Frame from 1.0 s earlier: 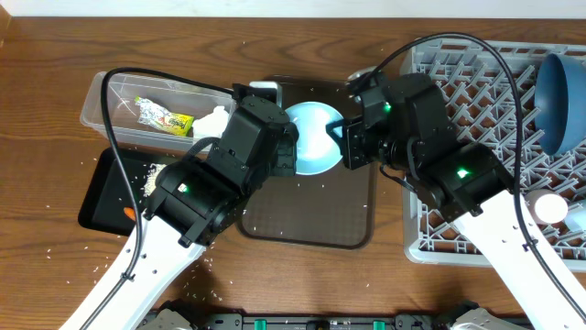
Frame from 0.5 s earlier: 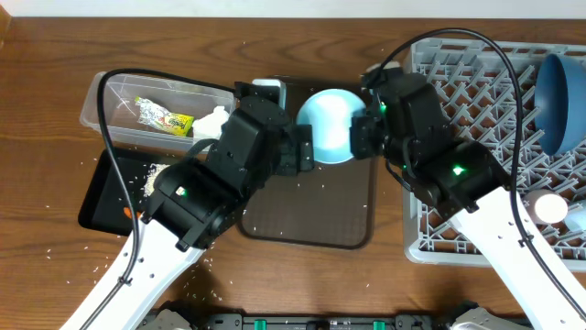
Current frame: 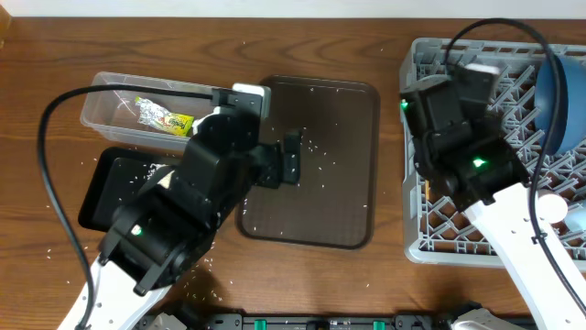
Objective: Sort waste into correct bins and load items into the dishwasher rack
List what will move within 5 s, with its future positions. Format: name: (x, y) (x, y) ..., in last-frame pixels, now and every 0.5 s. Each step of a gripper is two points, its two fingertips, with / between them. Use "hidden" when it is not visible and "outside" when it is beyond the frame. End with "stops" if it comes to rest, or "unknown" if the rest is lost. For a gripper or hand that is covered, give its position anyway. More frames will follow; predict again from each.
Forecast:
small light blue bowl: hidden (545, 90) (511, 102) hidden hidden hidden (459, 136) stops
robot's left gripper: (242, 119)/(298, 130) (236, 121)/(293, 132) (235, 122)/(293, 133) (235, 124)/(292, 135) (234, 128)/(291, 139) (232, 123)/(290, 135) (164, 135)/(232, 145) (158, 138)/(227, 149) stops
robot's right gripper: (488, 110)/(488, 110) (560, 116)/(560, 116) (529, 100)/(529, 100) (490, 106)/(502, 102) (458, 135)/(482, 124) (406, 121)/(445, 114) (407, 142)/(464, 130) (423, 185)/(481, 164) (436, 177)/(502, 154) (432, 189)/(490, 178) (421, 192)/(472, 184)

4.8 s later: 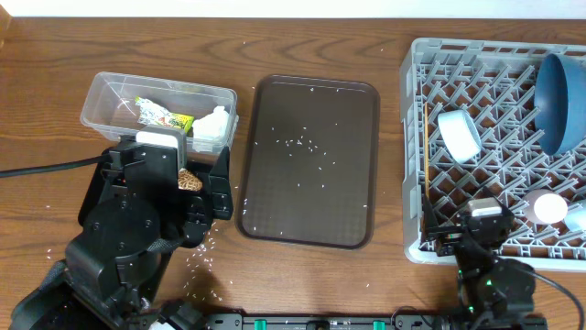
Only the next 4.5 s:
robot's left gripper: (158, 138)/(227, 149) (158, 138)/(227, 149) (158, 138)/(227, 149) (148, 131)/(219, 139) (125, 131)/(193, 137) (149, 179)/(208, 190) (168, 180)/(220, 189) stops

